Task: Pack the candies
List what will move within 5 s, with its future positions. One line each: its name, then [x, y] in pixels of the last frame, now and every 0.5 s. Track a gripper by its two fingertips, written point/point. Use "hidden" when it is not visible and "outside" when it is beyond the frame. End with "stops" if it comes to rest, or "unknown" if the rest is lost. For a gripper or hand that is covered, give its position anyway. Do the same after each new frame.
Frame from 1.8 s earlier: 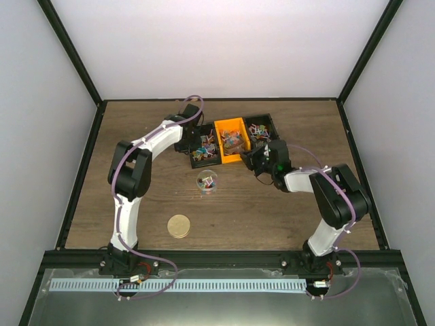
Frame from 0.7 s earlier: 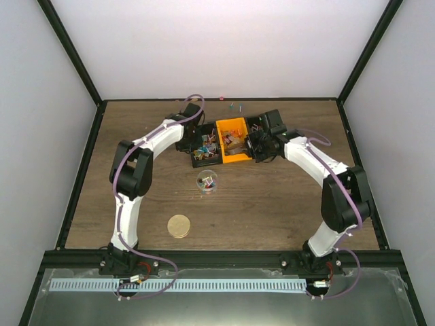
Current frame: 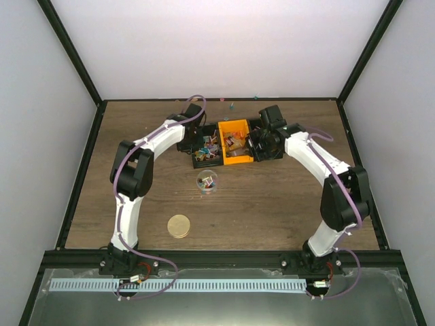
brown slotted scoop: [241, 150] [236, 143] [237, 143] [235, 141] [235, 140] [237, 144] [240, 148] [242, 151] [245, 153] [246, 155] [234, 163]
robot's right gripper: [244, 150]/[245, 152] [237, 144]/[237, 146] [237, 144]/[238, 146] [238, 147]/[239, 149] [236, 147]/[237, 148] [240, 156]/[240, 158] [243, 157]/[243, 159] [247, 163]/[248, 164] [252, 166]/[252, 167] [256, 169]/[256, 170] [248, 175]/[248, 176]

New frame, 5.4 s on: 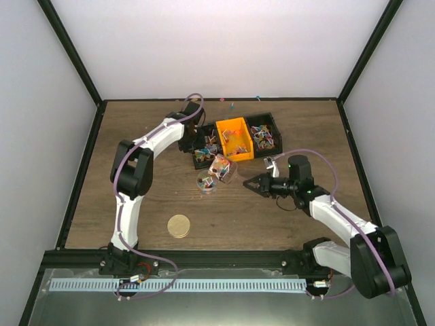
brown slotted scoop: [230, 172] [230, 174] [230, 175] [228, 174] [226, 173] [222, 174] [222, 170] [226, 155] [229, 138] [223, 139] [220, 145]
robot's left gripper: [193, 149]/[201, 148] [193, 150]/[201, 148] [193, 150]/[201, 148] [193, 150]/[201, 148] [193, 150]/[201, 148] [193, 150]/[201, 148] [194, 150]/[202, 148] [194, 146]/[203, 144] [180, 121]/[200, 119] [183, 128]/[192, 126] [187, 135]/[193, 133]
robot's right gripper: [244, 184]/[245, 184] [244, 186]/[245, 186] [244, 185]/[245, 185] [244, 182]/[245, 182] [239, 182]/[240, 182] [233, 184]/[235, 184] [232, 182]/[234, 181] [235, 164]/[237, 164] [235, 146]/[237, 147] [232, 146]/[233, 147] [226, 150]/[227, 151]

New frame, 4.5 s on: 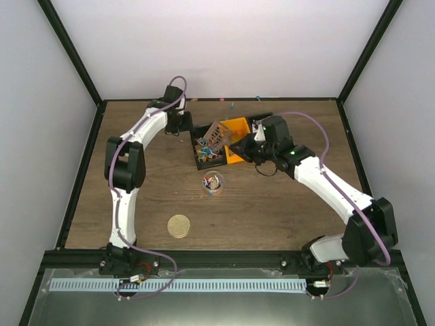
brown slotted scoop: [222, 139] [220, 145] [221, 144] [220, 149] [219, 154] [217, 150] [217, 154] [217, 154] [218, 155] [222, 161] [227, 170]
robot's left gripper: [183, 129]/[192, 127] [186, 136]/[193, 134] [189, 142]/[193, 141] [191, 143]/[194, 141] [194, 143]/[197, 142] stops
robot's right gripper: [231, 147]/[233, 148] [226, 149]/[227, 151] [225, 149]/[226, 151] [224, 148]/[225, 150] [223, 154]/[224, 155] [216, 149]/[217, 151] [220, 161]/[221, 163] [220, 161]/[221, 163] [223, 162]/[224, 163] [231, 171]/[231, 172] [240, 187]/[241, 188]

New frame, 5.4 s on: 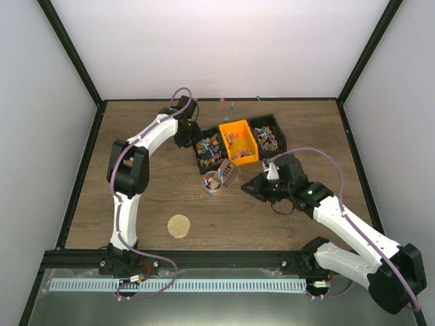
brown slotted scoop: [232, 176] [234, 175] [236, 173] [225, 165] [218, 155] [212, 145] [213, 148] [213, 149] [215, 160] [223, 165] [233, 173]
robot's right gripper: [242, 188]/[244, 188] [242, 186]/[244, 186] [243, 183]/[245, 184] [228, 163]/[229, 165] [220, 160]/[221, 161] [217, 155]/[217, 157] [218, 158]/[218, 160] [219, 159]/[220, 160] [225, 171]/[226, 172] [236, 180]/[237, 181] [245, 187]/[247, 188]

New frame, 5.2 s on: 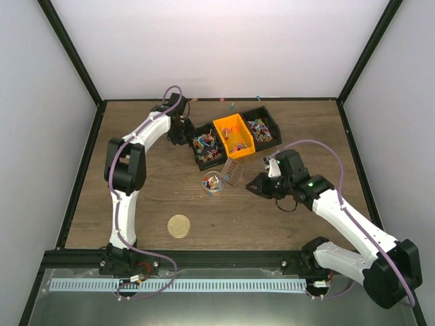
brown slotted scoop: [237, 176] [236, 176] [234, 176] [237, 168] [247, 153] [273, 157] [280, 170] [278, 175] stops
robot's left gripper: [189, 141]/[193, 139] [191, 144]/[199, 139] [190, 146]/[200, 139] [190, 146]/[200, 140] [191, 145]/[193, 144] [191, 141]/[193, 140] [182, 137]/[191, 135] [173, 130]/[194, 124] [167, 169]/[191, 165] [168, 213]/[193, 213] [164, 223]/[190, 222]
robot's right gripper: [247, 187]/[249, 188] [245, 188]/[247, 188] [244, 187]/[246, 187] [239, 188]/[241, 188] [253, 160]/[255, 161] [278, 171]/[279, 172] [283, 173]/[285, 178] [285, 166]/[299, 185] [288, 146]/[305, 161] [279, 155]/[294, 170] [277, 159]/[292, 173]

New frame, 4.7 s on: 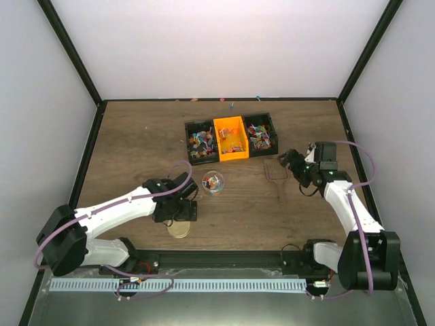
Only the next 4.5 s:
gold round lid: [179, 226] [179, 226] [179, 226] [179, 226] [182, 222] [187, 214] [199, 197] [210, 180] [214, 178] [215, 179]
robot's left gripper: [168, 217]/[194, 217] [164, 225]/[189, 225] [166, 227]/[192, 228] [166, 228]/[191, 229] [167, 226]/[190, 228] [177, 215]/[200, 217] [193, 194]/[216, 198] [199, 180]/[221, 184] [204, 174]/[226, 178] [204, 178]/[226, 183]
robot's right gripper: [278, 157]/[294, 172] [276, 159]/[292, 174] [275, 163]/[290, 178] [276, 164]/[289, 176] [275, 164]/[289, 177] [275, 166]/[289, 179] [276, 167]/[291, 181] [279, 167]/[294, 181] [278, 166]/[292, 180] [277, 163]/[291, 177]

